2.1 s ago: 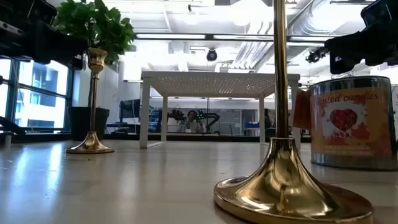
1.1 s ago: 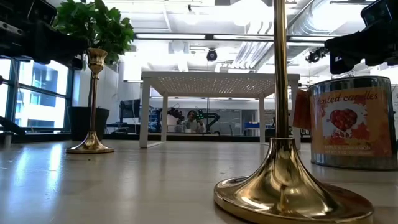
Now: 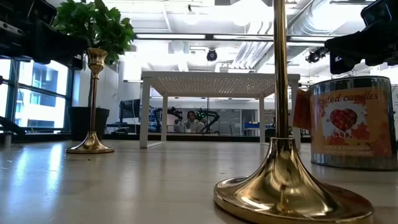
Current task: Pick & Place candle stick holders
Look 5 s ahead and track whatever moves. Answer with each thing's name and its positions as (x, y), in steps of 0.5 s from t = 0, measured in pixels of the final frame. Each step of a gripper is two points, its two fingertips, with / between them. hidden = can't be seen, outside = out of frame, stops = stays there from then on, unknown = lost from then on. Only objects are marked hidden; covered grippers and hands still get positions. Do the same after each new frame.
robot's left gripper: (86, 38)/(85, 37) (86, 38)/(86, 38) (89, 39)/(88, 39) (89, 38)/(89, 38) (89, 38)/(89, 38) (91, 40)/(91, 40) outside outside outside outside outside
robot's right gripper: (326, 46)/(325, 46) (326, 46)/(325, 46) (326, 46)/(325, 46) (314, 37)/(314, 37) (310, 43)/(310, 43) (310, 42)/(310, 42) (313, 24)/(313, 25) (317, 13)/(314, 21) outside outside outside

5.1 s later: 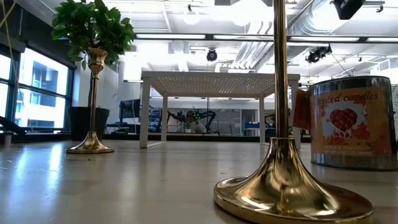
robot's left gripper: outside outside (91, 15)/outside (87, 30)/(97, 16) (89, 38)/(99, 27) (93, 39)/(103, 27) (95, 39)/(105, 27) (93, 48)/(102, 37) (92, 49)/(101, 39) (90, 59)/(97, 51) (91, 59)/(97, 52)

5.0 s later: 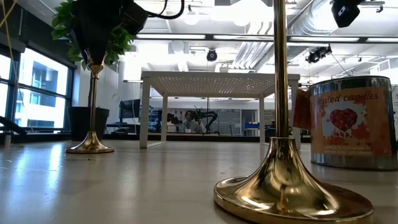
gold candlestick holder: (93, 103) (92, 103) (105, 53) (128, 13) (176, 2) (215, 1) (226, 0) (232, 0) (232, 0) (231, 1) (233, 4)
robot's left gripper: (91, 59)/(97, 52) (90, 57)/(94, 52) (82, 31)/(86, 23) outside outside outside outside outside outside outside outside

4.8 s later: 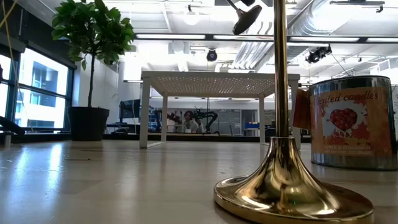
gold candlestick holder: (231, 3) (234, 6) (256, 3) (288, 0) (287, 2) (265, 28) (250, 46) (249, 52) (250, 57) (251, 60) (248, 61)
robot's right gripper: outside outside outside outside outside (263, 28)/(263, 28) (244, 43)/(244, 43) (245, 57)/(245, 57) (247, 59)/(247, 59) (248, 62)/(248, 62) (245, 67)/(245, 67)

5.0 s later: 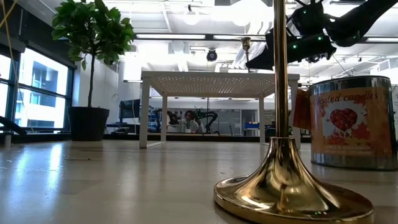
robot's right gripper: (245, 67)/(245, 67) (244, 66)/(245, 67) (243, 64)/(245, 68) (247, 57)/(252, 64) (269, 44)/(272, 54) (281, 22)/(280, 37) (283, 14)/(280, 32) outside/(297, 8) outside outside outside

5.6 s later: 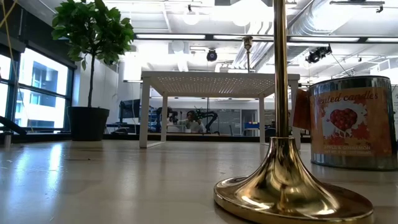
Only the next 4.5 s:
robot's right gripper: outside outside outside outside outside/(300, 14) (358, 5)/(314, 40) (379, 52)/(324, 78) (383, 58)/(326, 85) (378, 62)/(323, 85) (392, 76)/(331, 96)

